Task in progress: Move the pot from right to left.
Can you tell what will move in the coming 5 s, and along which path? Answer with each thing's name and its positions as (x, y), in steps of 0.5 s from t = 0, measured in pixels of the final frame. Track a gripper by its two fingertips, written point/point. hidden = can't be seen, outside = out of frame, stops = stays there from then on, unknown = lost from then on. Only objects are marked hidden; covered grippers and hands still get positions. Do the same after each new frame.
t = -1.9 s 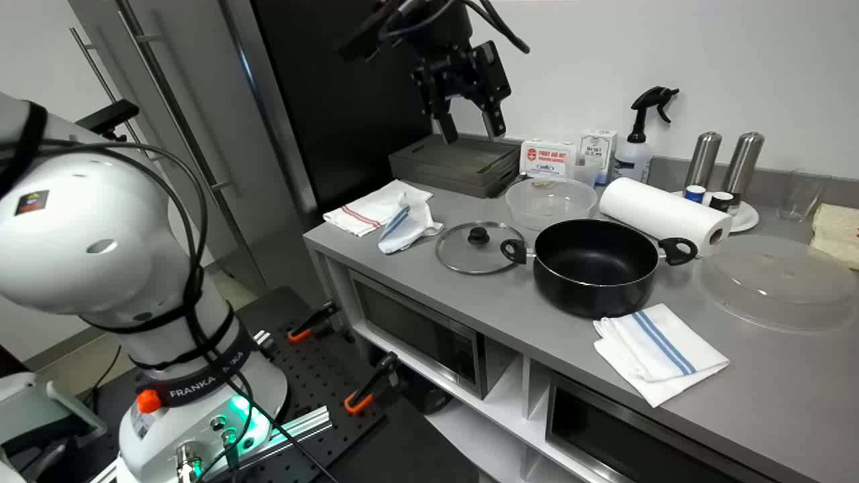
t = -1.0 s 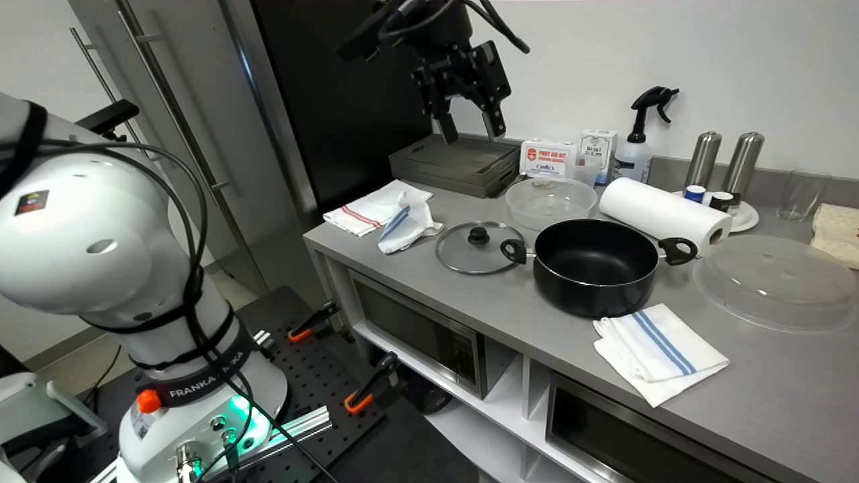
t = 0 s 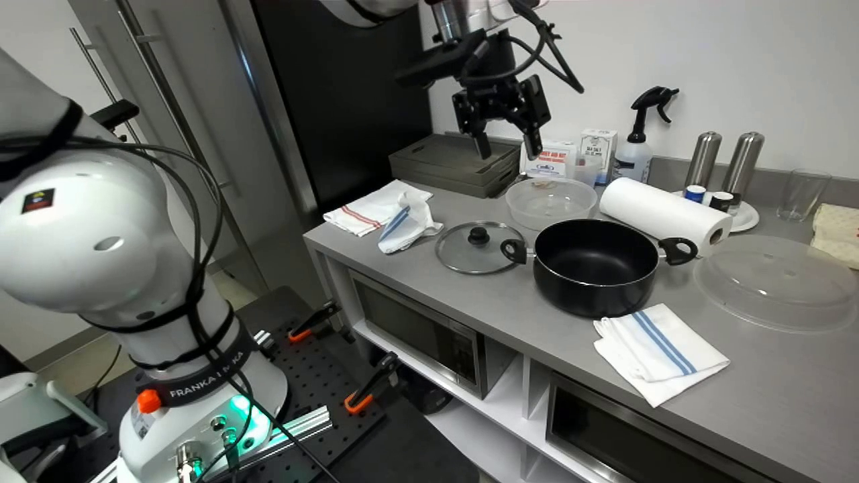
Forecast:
gripper: (536, 157)/(490, 158) (586, 168)/(536, 167) (607, 164)/(556, 166) (593, 159)/(547, 161) (579, 175)/(538, 171) (576, 200)/(540, 193) (582, 219)/(548, 211) (581, 233)/(548, 224) (569, 238)/(547, 232) (559, 236)/(555, 235) (554, 234)/(553, 234)

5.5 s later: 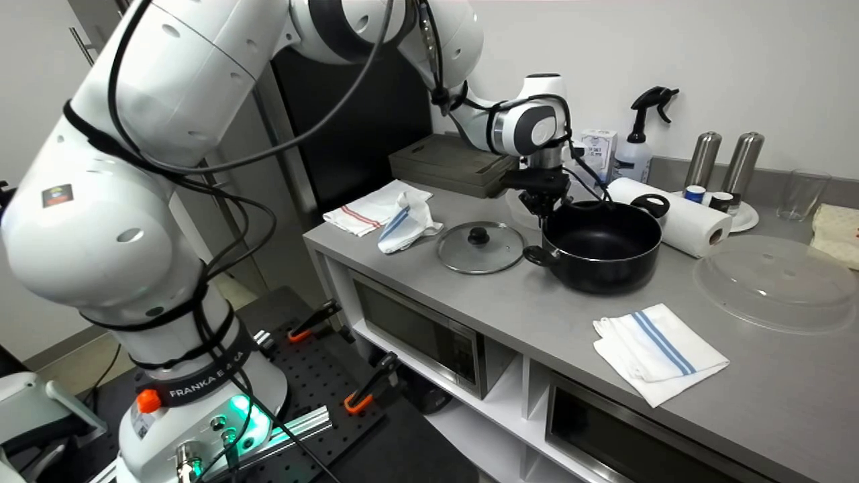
black cooking pot: (601, 246) (606, 210) (593, 181) (555, 172) (521, 169) (493, 168) (465, 167) (440, 166) (416, 165) (398, 169) (391, 173)
gripper: (547, 230)/(546, 229) (550, 204)/(548, 203) (536, 183)/(534, 183) (501, 180)/(499, 180) (472, 181)/(471, 181) (445, 183)/(444, 183) (422, 182)/(421, 182) (400, 177)/(399, 178) (380, 178)/(379, 178) (364, 181)/(363, 182) (357, 183)/(356, 184)

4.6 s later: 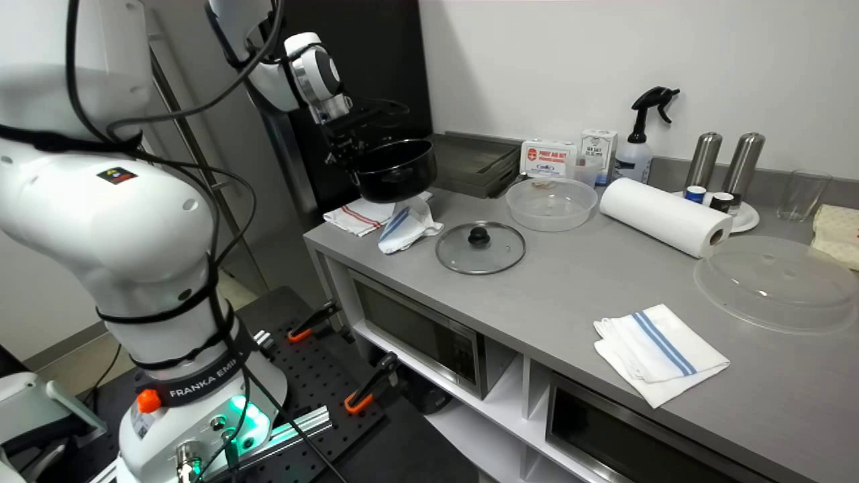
black cooking pot: (395, 170) (391, 173) (391, 178) (385, 189) (379, 191) (373, 192) stops
gripper: (361, 182)/(360, 183) (358, 183)/(357, 184) (358, 187)/(357, 188) (352, 199)/(351, 199) (347, 198)/(346, 198) (340, 198)/(339, 198) (335, 199)/(334, 199) (338, 200)/(337, 200) stops

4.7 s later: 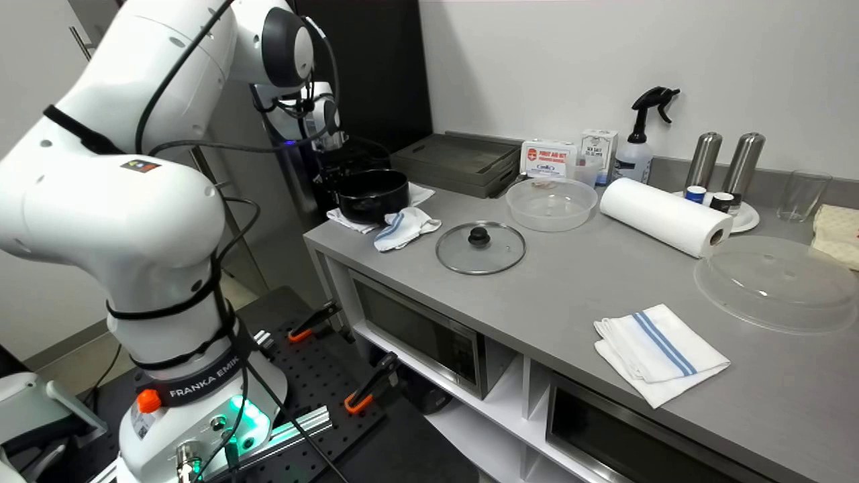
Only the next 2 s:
gripper: (340, 201)/(340, 201) (345, 208)/(336, 210) (351, 205)/(329, 212) (344, 190)/(320, 198) (344, 173)/(319, 182)

